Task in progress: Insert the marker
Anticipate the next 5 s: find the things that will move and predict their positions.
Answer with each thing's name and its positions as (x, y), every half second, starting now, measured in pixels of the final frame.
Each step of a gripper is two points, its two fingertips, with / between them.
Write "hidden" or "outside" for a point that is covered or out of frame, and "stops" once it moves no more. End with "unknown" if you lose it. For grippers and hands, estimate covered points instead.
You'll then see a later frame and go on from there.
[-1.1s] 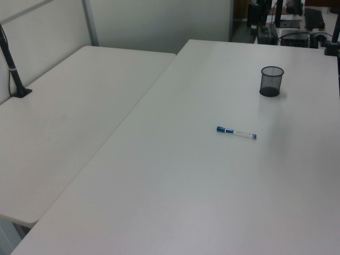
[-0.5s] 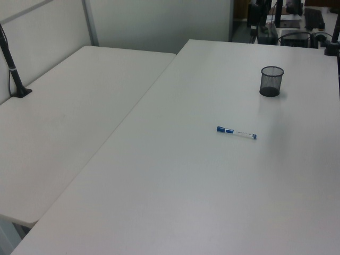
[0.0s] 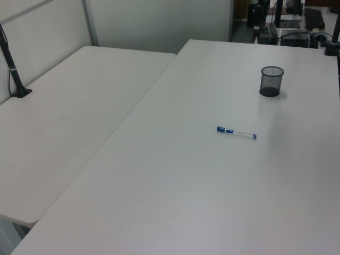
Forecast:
blue and white marker: (236, 133) (236, 133) (236, 133) (236, 133) (236, 133) (236, 133) (236, 134) (236, 117) (252, 68) (260, 55) (266, 51)
gripper: (262, 26)/(256, 36) (259, 39)/(260, 52) (247, 73)/(244, 85) (235, 101)/(230, 114) (226, 119)/(221, 128) (226, 124)/(221, 132) (222, 130)/(220, 133) (221, 115)/(220, 117) (238, 61)/(236, 62) (249, 45)/(247, 47) (257, 36)/(255, 38)

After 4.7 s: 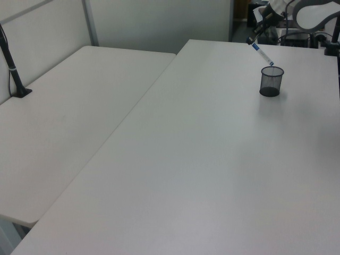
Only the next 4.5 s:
blue and white marker: (261, 53) (269, 50) (263, 57) (265, 63) (267, 64) (268, 77) stops
gripper: (250, 41)/(248, 43) (260, 38)/(258, 39) (254, 47)/(252, 49) (257, 53)/(255, 55) (261, 52)/(257, 56) (263, 50)/(257, 56) (265, 42)/(255, 49) (261, 27)/(248, 33) (265, 24)/(250, 30) (257, 27)/(244, 35)

